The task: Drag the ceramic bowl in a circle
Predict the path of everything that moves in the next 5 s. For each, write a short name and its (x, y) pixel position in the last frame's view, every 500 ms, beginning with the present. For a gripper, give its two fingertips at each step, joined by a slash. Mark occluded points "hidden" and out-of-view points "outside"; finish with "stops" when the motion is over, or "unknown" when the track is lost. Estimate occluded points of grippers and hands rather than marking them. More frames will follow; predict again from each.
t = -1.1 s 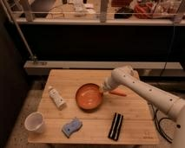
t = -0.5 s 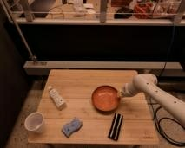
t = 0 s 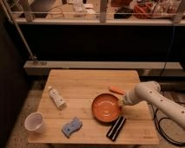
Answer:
orange ceramic bowl: (107, 108) (93, 113) (89, 103) (94, 97) (105, 102) (103, 112) (92, 111) (91, 104) (95, 98) (105, 103) (98, 110)
robot's right gripper: (122, 107)/(120, 107) (107, 108)/(106, 108) (101, 97)/(100, 97) (108, 93)/(107, 94) (122, 103)/(121, 103) (119, 111)/(118, 111) (104, 106)/(103, 106) (99, 93)/(98, 94) (110, 95)/(109, 95) (120, 101)/(119, 101) (111, 107)/(110, 107)

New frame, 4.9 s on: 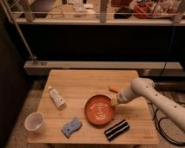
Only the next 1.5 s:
orange ceramic bowl: (100, 110) (89, 109) (89, 101) (90, 95)
robot's right gripper: (114, 106)/(113, 107) (101, 105)/(100, 105) (100, 93)/(100, 93) (107, 93)/(106, 94)

